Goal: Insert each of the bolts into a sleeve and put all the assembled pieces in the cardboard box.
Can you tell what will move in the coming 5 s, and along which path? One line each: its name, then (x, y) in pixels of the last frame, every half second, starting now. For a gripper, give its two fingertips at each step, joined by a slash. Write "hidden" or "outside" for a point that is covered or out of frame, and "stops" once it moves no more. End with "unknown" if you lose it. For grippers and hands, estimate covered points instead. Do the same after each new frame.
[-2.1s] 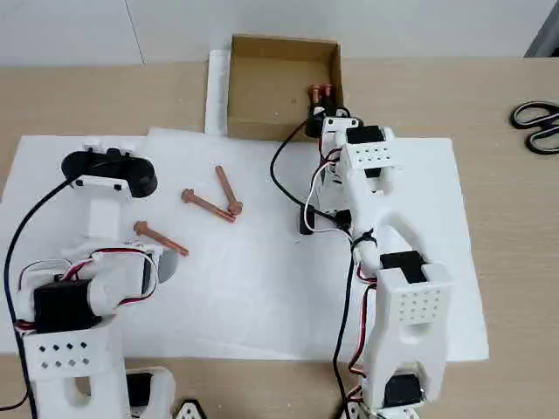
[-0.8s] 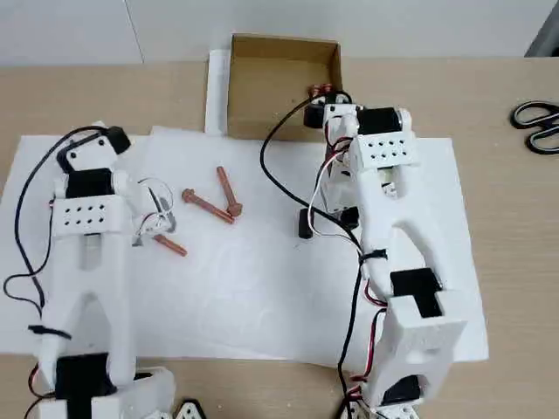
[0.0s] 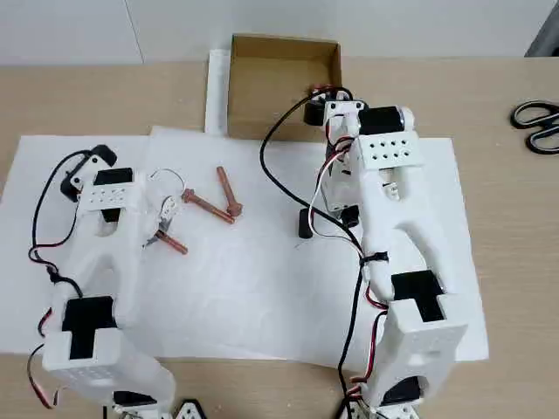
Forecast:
copper bolt: (161, 236) (161, 235) (162, 235) (156, 238) (169, 180) (176, 182) (236, 191) (262, 196) (277, 201) (291, 207) (296, 219)
black sleeve: (350, 215) (350, 215) (351, 213) (356, 199) (378, 166) hidden hidden hidden hidden (308, 254) (308, 256)
left gripper: (145, 245)/(167, 224) (145, 239)/(160, 224) (145, 237)/(157, 226) (140, 232)/(153, 222) (160, 168)/(174, 165) (163, 168)/(182, 163) (220, 173)/(244, 169) (247, 177)/(271, 174) (262, 180)/(285, 179) (277, 183)/(299, 183) (283, 197)/(305, 196)
right gripper: (341, 212)/(360, 210) (341, 212)/(360, 210) (341, 211)/(361, 209) (347, 196)/(367, 195) (366, 172)/(390, 170) (370, 230)/(393, 227) (333, 245)/(355, 242) (316, 249)/(338, 244) (306, 253)/(329, 247) (297, 257)/(320, 250) (295, 260)/(318, 253)

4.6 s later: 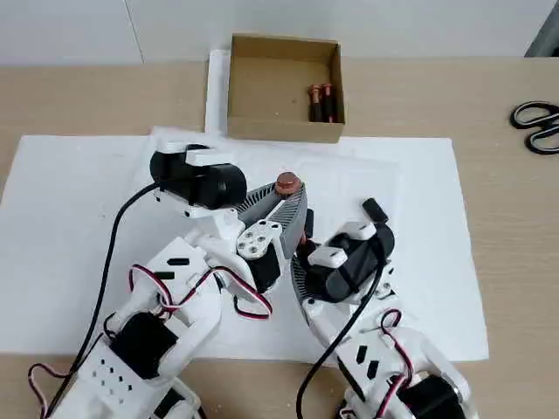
copper bolt: (294, 208) (297, 222) (300, 236) (305, 251) (305, 197) (300, 99) (273, 78) (250, 96) (243, 102) stops
black sleeve: (308, 254) (308, 257) (307, 260) (309, 262) (306, 204) (301, 106) (274, 86) hidden hidden (247, 115) (247, 115)
left gripper: (279, 184)/(302, 184) (283, 201)/(306, 199) (287, 217)/(310, 215) (266, 215)/(305, 220) (202, 216)/(250, 219) (111, 221)/(162, 214) (71, 226)/(122, 216) (69, 228)/(120, 218) (69, 228)/(120, 218) (69, 228)/(120, 219) (70, 232)/(121, 223)
right gripper: (295, 258)/(318, 251) (295, 260)/(318, 253) (295, 263)/(318, 256) (295, 260)/(318, 255) (293, 203)/(315, 198) (290, 109)/(311, 105) (264, 87)/(284, 82) (241, 103)/(268, 95) (264, 95)/(298, 86) (347, 79)/(384, 77) (399, 103)/(437, 106)

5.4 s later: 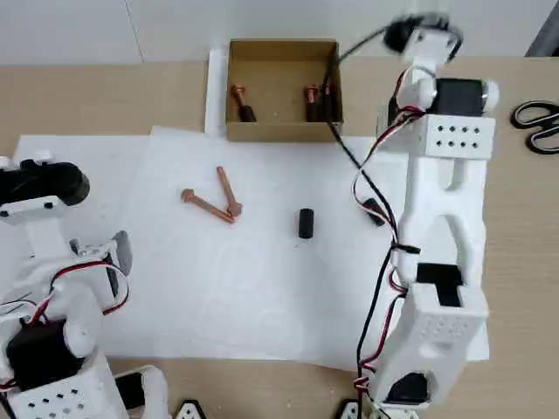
copper bolt: (207, 205) (207, 205) (204, 205) (202, 204) (200, 204) (200, 205) (200, 207) (199, 209) (188, 186) (185, 175) (180, 170)
black sleeve: (375, 211) (376, 211) (376, 210) (375, 208) (374, 205) (374, 202) (374, 202) (374, 202) (377, 190) (378, 192) (367, 231)
left gripper: (73, 239)/(124, 231) (76, 244)/(127, 235) (78, 231)/(128, 225) (79, 219)/(129, 215) (114, 212)/(158, 200) (183, 212)/(212, 182) (186, 212)/(208, 189) (190, 211)/(204, 196) (179, 181)/(192, 174) (176, 166)/(191, 163) (171, 165)/(189, 161)
right gripper: (384, 135)/(419, 140) (359, 200)/(392, 209) (361, 200)/(389, 206) (362, 201)/(386, 203) (363, 200)/(384, 200) (363, 197)/(383, 198) (363, 197)/(383, 198) (363, 197)/(383, 198) (367, 185)/(387, 186) (368, 192)/(389, 190) (354, 240)/(376, 232)

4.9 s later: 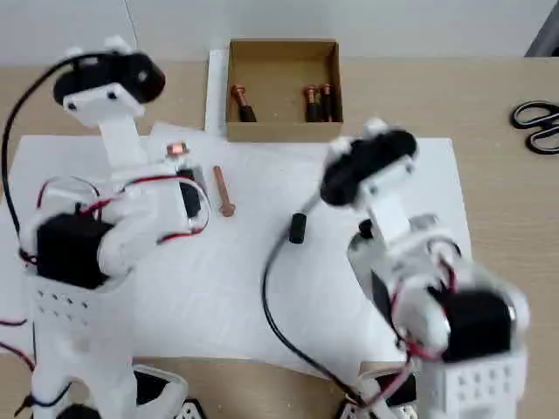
copper bolt: (180, 168) (181, 177) (227, 187) (245, 199) (263, 210) (273, 217) (274, 235) (280, 251) (282, 262) (298, 234) (336, 167)
black sleeve: (367, 231) hidden (316, 244) (305, 250) (293, 256) (286, 259) (285, 263) (283, 266) (282, 268) (298, 240) (336, 174)
left gripper: (171, 164)/(189, 161) (171, 170)/(190, 164) (216, 177)/(237, 173) (233, 189)/(254, 186) (251, 201)/(271, 199) (261, 208)/(281, 207) (263, 226)/(282, 225) (262, 240)/(290, 246) (231, 236)/(280, 250) (172, 226)/(232, 229) (120, 238)/(178, 224)
right gripper: (355, 238)/(378, 230) (346, 245)/(368, 239) (306, 246)/(328, 239) (294, 254)/(316, 246) (282, 262)/(304, 253) (274, 266)/(297, 258) (273, 266)/(296, 258) (271, 265)/(295, 259) (270, 262)/(294, 259) (283, 234)/(309, 232) (319, 168)/(346, 167)

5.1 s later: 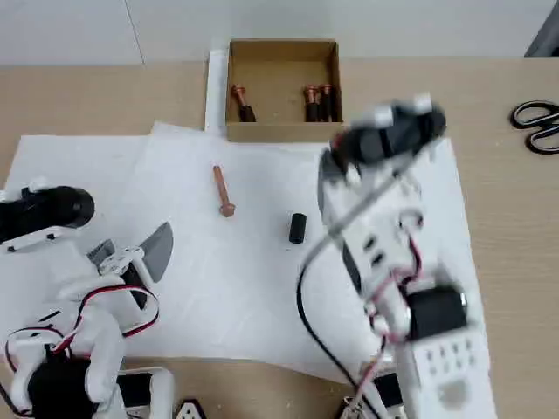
copper bolt: (343, 154) (300, 64) (283, 75) (277, 94) hidden hidden hidden (274, 102) stops
black sleeve: (344, 161) (300, 71) (283, 84) hidden hidden hidden hidden (274, 114) stops
left gripper: (110, 240)/(168, 223) (110, 251)/(167, 233) stops
right gripper: (327, 155)/(353, 154) (289, 74)/(310, 69) (273, 86)/(293, 81) (266, 104)/(286, 100) (255, 101)/(288, 93) (265, 98)/(300, 90) (281, 113)/(318, 104) (290, 187)/(325, 177) (281, 220)/(313, 211) (283, 232)/(312, 222) (288, 229)/(309, 223)

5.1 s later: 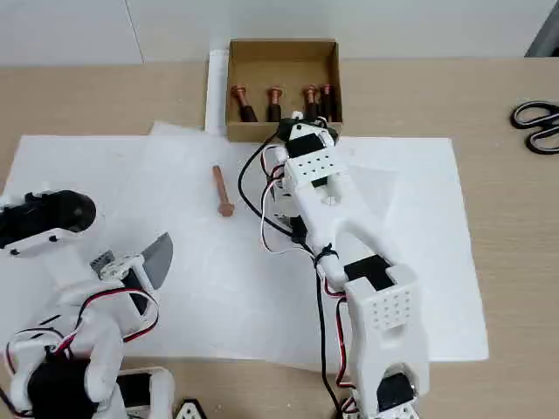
copper bolt: (223, 192) (223, 192) (223, 192) (222, 192) (220, 192) (219, 191) (218, 191) (219, 190) (212, 163) (206, 169) (207, 193)
black sleeve: (299, 229) (331, 214) (350, 213) (352, 217) (355, 214) (359, 212) (360, 212) (360, 212) (363, 212) (373, 212) (378, 212)
white paper sheet: (253, 253) (253, 253) (253, 253) (252, 253) (249, 253) (247, 253) (246, 253) (243, 253) (235, 252) stops
left gripper: (110, 251)/(167, 233) (110, 251)/(167, 233) (110, 251)/(167, 233) (115, 238)/(169, 223) (125, 214)/(173, 205) (134, 191)/(177, 188) (173, 199)/(209, 194) (206, 204)/(229, 199) (204, 176)/(219, 174) (195, 180)/(200, 171) (192, 203)/(191, 189)
right gripper: (289, 229)/(308, 223) (321, 211)/(340, 209) (340, 210)/(360, 209) (342, 213)/(361, 212) (346, 211)/(365, 210) (350, 209)/(369, 207) (350, 209)/(369, 207) (350, 209)/(369, 208) (353, 209)/(372, 208) (363, 209)/(382, 208) (369, 209)/(388, 209)

